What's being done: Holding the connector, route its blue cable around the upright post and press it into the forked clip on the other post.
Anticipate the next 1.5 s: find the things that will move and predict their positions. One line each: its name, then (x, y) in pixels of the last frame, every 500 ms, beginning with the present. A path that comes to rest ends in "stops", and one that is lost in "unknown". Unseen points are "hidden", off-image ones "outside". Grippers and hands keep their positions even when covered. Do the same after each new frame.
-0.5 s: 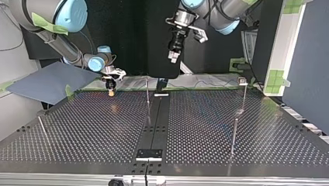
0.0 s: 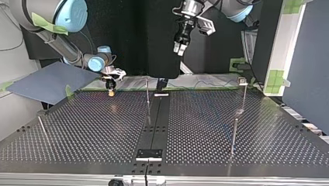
yellow connector: (111, 94) (112, 93) (110, 95) (108, 100)
robot's left gripper: (178, 52) (184, 46) (187, 43) (187, 44)
robot's right gripper: (112, 92) (113, 92) (111, 93) (108, 99)

